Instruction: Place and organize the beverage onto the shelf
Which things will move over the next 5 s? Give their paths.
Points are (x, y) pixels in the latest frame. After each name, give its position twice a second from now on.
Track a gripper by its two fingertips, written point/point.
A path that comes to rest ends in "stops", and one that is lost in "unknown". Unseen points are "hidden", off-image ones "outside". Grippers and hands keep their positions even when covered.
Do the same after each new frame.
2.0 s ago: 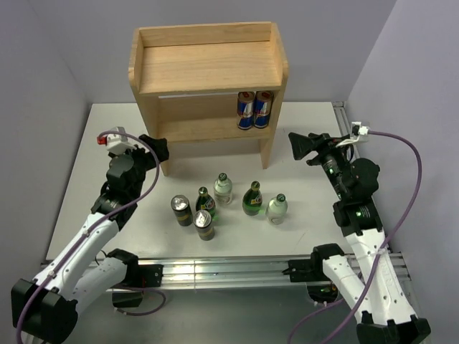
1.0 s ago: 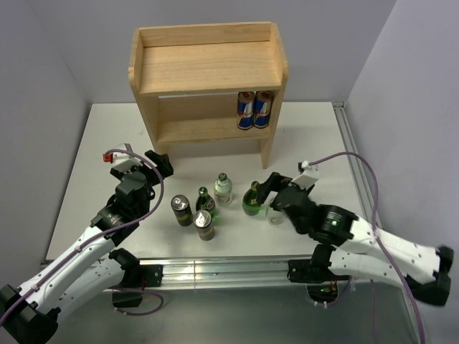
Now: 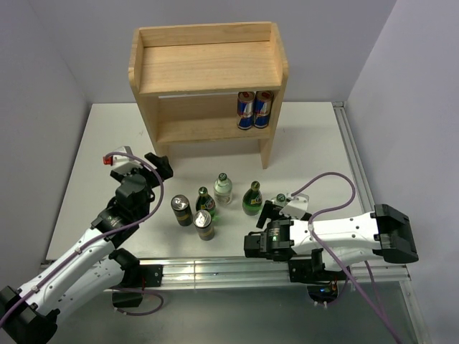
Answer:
clear glass bottle: (277, 209) (278, 208) hidden hidden hidden hidden hidden (263, 112) (267, 59) (263, 49) (267, 47)
robot's right gripper: (268, 212)/(294, 220) (270, 202)/(292, 214) (267, 197)/(289, 208) (269, 195)/(291, 206) (275, 191)/(291, 200) (274, 190)/(291, 199) (263, 170)/(284, 175) (247, 128)/(272, 127) (249, 56)/(278, 56) (248, 50)/(274, 50) (253, 49)/(279, 49)

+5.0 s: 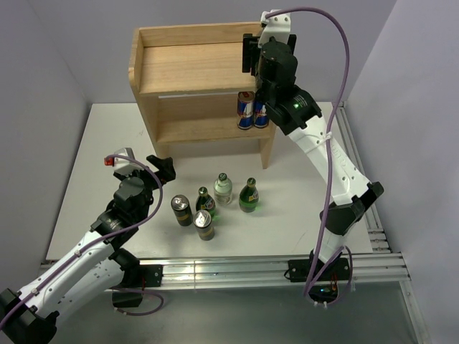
robot's right gripper: (254, 49)/(280, 49) (255, 49)/(281, 50) (255, 49)/(282, 51) (254, 45)/(284, 48) (250, 43)/(279, 46) (251, 42)/(280, 45) (254, 46)/(283, 51) (250, 52)/(283, 55) (251, 62)/(284, 64) (242, 117)/(272, 115) (241, 193)/(266, 189)

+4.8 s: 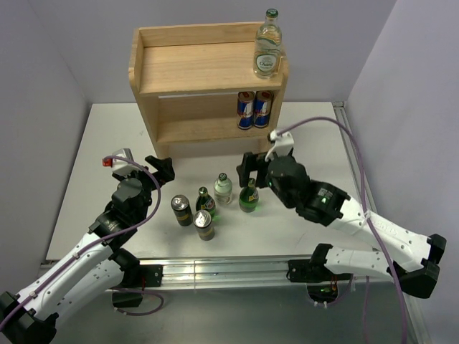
green glass bottle: (249, 196) (249, 196) (249, 196) (249, 195) (249, 195) (246, 172) (217, 116) (187, 85) (181, 68) (180, 53) (175, 49)
robot's right gripper: (238, 167)/(265, 162) (241, 204)/(265, 201) (236, 208)/(260, 206) (235, 196)/(258, 196) (239, 193)/(258, 194) (240, 186)/(261, 185) (200, 124)/(226, 118) (168, 91)/(195, 82) (157, 84)/(183, 75) (165, 65)/(192, 60) (163, 63)/(188, 59)

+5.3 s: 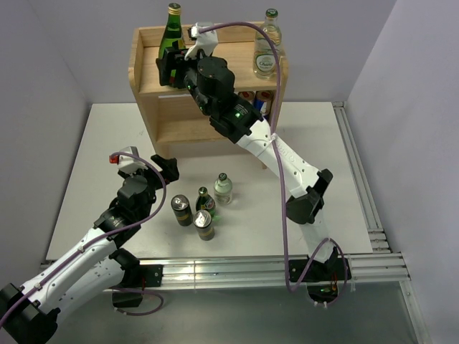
green glass bottle: (173, 48) (162, 47) (157, 49) (155, 52) (154, 52) (151, 53) (150, 58) (150, 59) (150, 53) stops
robot's right gripper: (156, 62)/(181, 58) (145, 63)/(170, 59) (140, 68)/(164, 61) (140, 70)/(165, 62) (137, 77)/(164, 68) (135, 82)/(165, 70) (135, 92)/(164, 78) (135, 91)/(164, 77) (139, 88)/(169, 76) (140, 89)/(169, 76) (142, 91)/(171, 77)

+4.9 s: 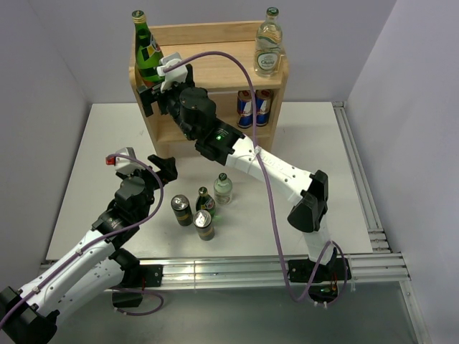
black and yellow can: (204, 225) (204, 225) (204, 225) (204, 225) (204, 225) (204, 225) (208, 225) (218, 223) (233, 226) stops
robot's left gripper: (151, 166)/(173, 158) (151, 166)/(172, 158) (150, 167)/(172, 158) (157, 178)/(179, 170) (169, 194)/(193, 187) (170, 206)/(193, 198) (169, 218)/(192, 209) (171, 217)/(195, 210) (171, 214)/(193, 207) (172, 209)/(188, 203) (174, 205)/(189, 199)
robot's right gripper: (141, 91)/(170, 77) (146, 93)/(175, 78) (156, 114)/(187, 98) (200, 138)/(231, 127) (223, 156)/(252, 148) (239, 160)/(267, 155) (241, 166)/(269, 161) (242, 172)/(269, 166) (242, 175)/(269, 170) (239, 178)/(266, 172) (238, 180)/(265, 174)

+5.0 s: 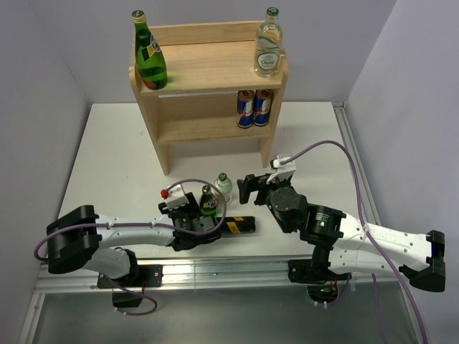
black and yellow can: (181, 201) hidden hidden hidden hidden (166, 115) (166, 114) (167, 112) stops
robot's left gripper: (174, 205)/(189, 199) (167, 166)/(184, 161) (165, 134)/(182, 131) (165, 130)/(181, 127) (165, 116)/(182, 114) (163, 118)/(181, 116) (160, 115)/(177, 111) (159, 109)/(176, 105) (161, 113)/(184, 109) (159, 118)/(186, 116) (154, 124)/(182, 124)

